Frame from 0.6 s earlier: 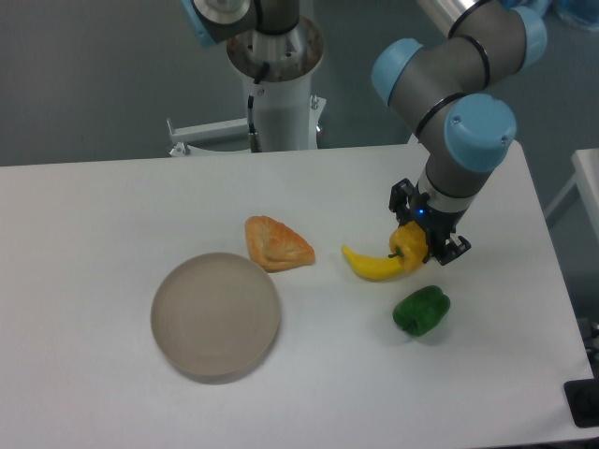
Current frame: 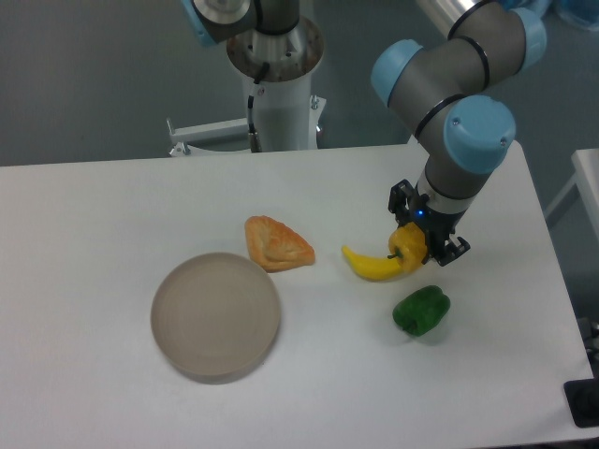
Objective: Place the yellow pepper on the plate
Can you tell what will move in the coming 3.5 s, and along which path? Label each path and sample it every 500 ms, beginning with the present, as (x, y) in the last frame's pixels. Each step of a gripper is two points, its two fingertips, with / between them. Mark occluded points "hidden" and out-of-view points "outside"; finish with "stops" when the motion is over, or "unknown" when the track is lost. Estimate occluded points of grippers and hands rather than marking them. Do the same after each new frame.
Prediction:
yellow bell pepper: (408, 246) (340, 259) (285, 279) (248, 308) (227, 327) (228, 332) stops
gripper: (415, 249)/(411, 245) (363, 258)/(360, 255) (270, 278)/(267, 275) (236, 322)/(226, 313) (249, 331)/(213, 297) (280, 333)/(242, 299) (381, 304)/(341, 268) (423, 275)/(387, 237)

